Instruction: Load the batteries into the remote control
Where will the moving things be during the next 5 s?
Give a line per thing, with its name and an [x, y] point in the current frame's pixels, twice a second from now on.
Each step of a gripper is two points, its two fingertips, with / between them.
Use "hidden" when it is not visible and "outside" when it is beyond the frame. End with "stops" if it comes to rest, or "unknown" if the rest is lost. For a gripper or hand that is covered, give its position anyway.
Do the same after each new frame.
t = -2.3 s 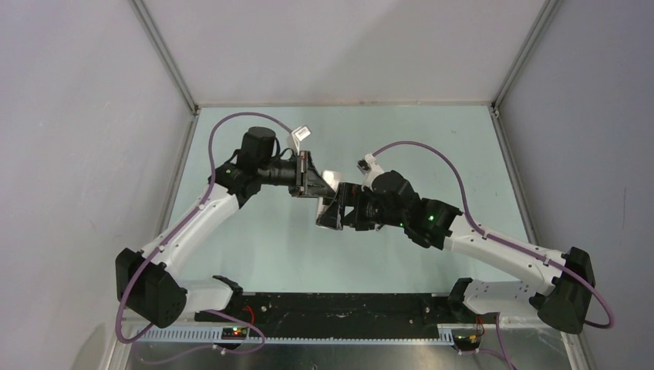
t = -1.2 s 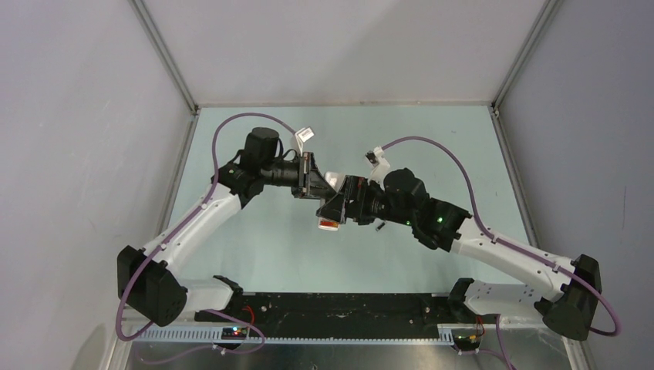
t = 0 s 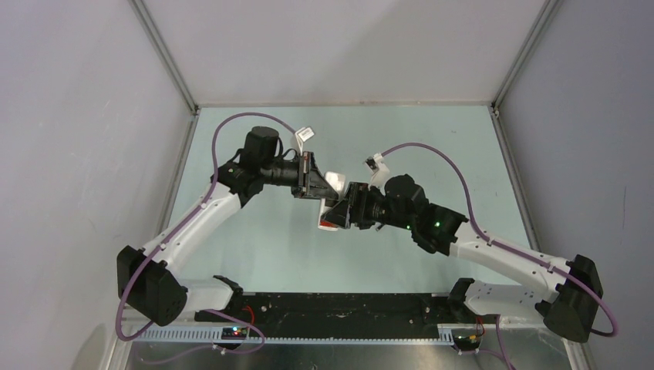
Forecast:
white remote control: [332, 201] [332, 201] [332, 201] [332, 201] [331, 201] [332, 200] [327, 195] [318, 192] [316, 191] [316, 191] [319, 198]
robot's left gripper: [336, 197]/[338, 196] [337, 197]/[338, 196] [337, 197]/[338, 196] [337, 197]/[338, 196] [336, 197]/[338, 196] [337, 195]/[338, 194] [331, 189]/[333, 189] [320, 189]/[322, 189] [318, 186]/[320, 186] [318, 186]/[320, 186] [319, 192]/[326, 191]
robot's right gripper: [322, 217]/[336, 216] [322, 216]/[337, 215] [321, 221]/[332, 219] [323, 221]/[331, 220] [326, 220]/[330, 220] [323, 219]/[338, 218] [333, 215]/[351, 213] [314, 216]/[339, 207] [305, 218]/[331, 208] [306, 215]/[324, 208] [314, 224]/[329, 212]

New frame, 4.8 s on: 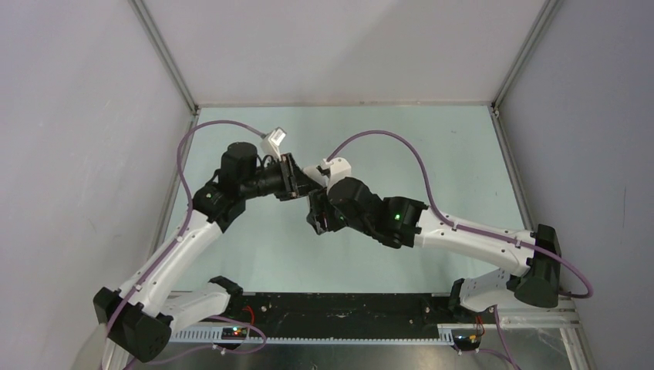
white remote control: [317, 192] [324, 212] [325, 217] [312, 199] [296, 189] [290, 188] [291, 189] [292, 190] [296, 194] [312, 175] [330, 154]
red battery: hidden hidden hidden [325, 206] [315, 200] [309, 198] [310, 201] [310, 203] [313, 206] [333, 185] [354, 162]
dark battery: hidden hidden hidden [380, 226] [380, 226] [380, 226] [380, 226] [381, 227] [382, 225] [379, 194] [376, 160]
robot's left gripper: [318, 188]/[322, 187] [322, 204]/[329, 204] [324, 209]/[326, 209] [319, 200]/[321, 200] [295, 182]/[298, 182] [295, 188]/[299, 187] [296, 189]/[299, 189] [297, 192]/[300, 192] [300, 194]/[303, 194] [319, 180]/[321, 179] [346, 156]/[347, 155]
robot's right gripper: [309, 217]/[327, 209] [321, 231]/[333, 214] [325, 232]/[335, 214] [345, 221]/[367, 203] [385, 216]/[396, 220] [380, 223]/[385, 226] [378, 223]/[383, 226] [382, 224]/[386, 227] [385, 223]/[385, 223] [400, 187]/[400, 187] [390, 151]/[390, 151]

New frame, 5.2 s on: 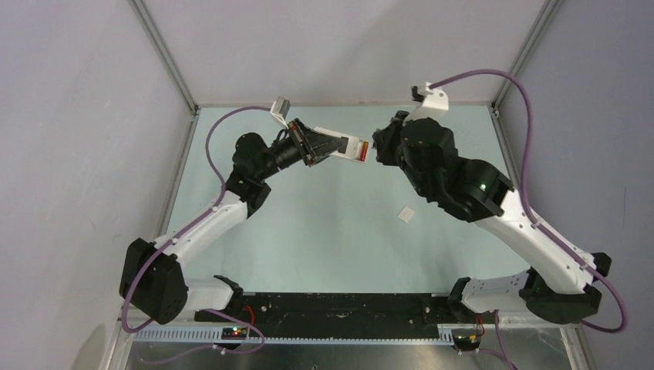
white remote control: [338, 144] [338, 144] [338, 146] [338, 148] [337, 149] [337, 150] [338, 152] [338, 152] [338, 152] [338, 161] [339, 169]
red battery: [364, 151] hidden hidden hidden hidden hidden hidden hidden hidden [361, 168] [360, 177]
dark battery: [375, 144] hidden hidden hidden hidden hidden hidden hidden [358, 157] [357, 166] [356, 176]
robot's left gripper: [346, 142]/[346, 140] [345, 141]/[346, 139] [345, 145]/[345, 142] [345, 145]/[345, 142] [345, 147]/[345, 144] [344, 147]/[345, 145] [344, 149]/[345, 147] [344, 149]/[345, 147] [343, 150]/[343, 147] [344, 160]/[344, 158] [344, 164]/[344, 162]
robot's right gripper: [378, 134]/[378, 134] [362, 143]/[362, 143] [364, 141]/[364, 141] [362, 142]/[362, 142] [361, 146]/[361, 146] [361, 150]/[361, 150] [359, 150]/[363, 151] [358, 151]/[368, 153] [366, 151]/[391, 160] [361, 146]/[381, 159] [363, 155]/[370, 157]

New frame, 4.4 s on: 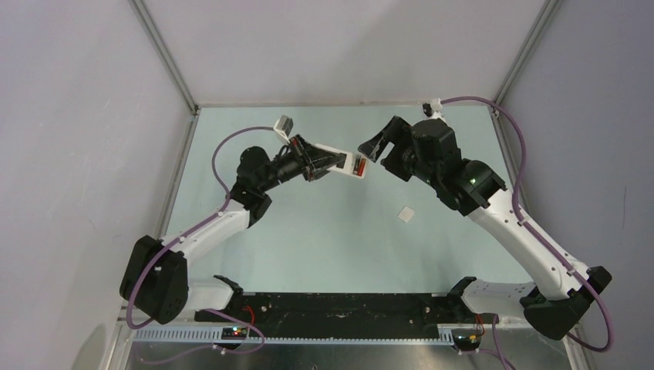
white remote control: [338, 160] [339, 168] [338, 174] stops
red battery: [361, 167] [361, 176] [360, 182] stops
dark battery: [357, 165] [356, 175] [356, 181] stops
robot's left gripper: [344, 158]/[344, 156] [344, 164]/[344, 162] [344, 172]/[344, 170] stops
robot's right gripper: [362, 147]/[382, 159] [365, 153]/[372, 156] [351, 157]/[357, 156] [352, 166]/[359, 163] [355, 168]/[360, 166] [355, 171]/[359, 169] [358, 174]/[359, 173] [357, 181]/[359, 180] [356, 168]/[366, 163] [355, 169]/[360, 166] [355, 169]/[357, 168]

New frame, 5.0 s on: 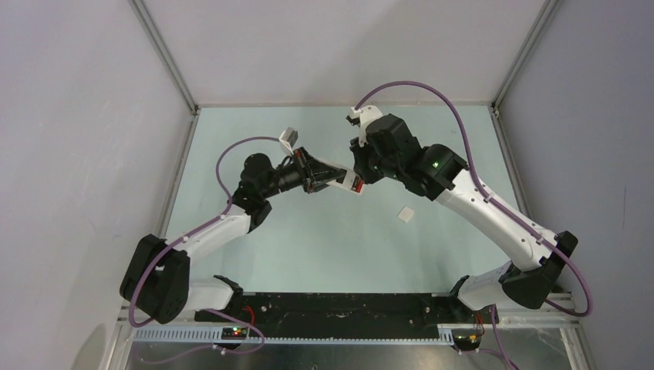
robot's right gripper: [356, 169]/[357, 168] [355, 172]/[356, 171] [354, 175]/[355, 174] [352, 174]/[353, 174] [342, 179]/[343, 179] [341, 176]/[344, 175] [348, 167]/[353, 166] [347, 171]/[351, 170] [349, 172]/[352, 171] [346, 175]/[346, 175] [344, 171]/[349, 170]

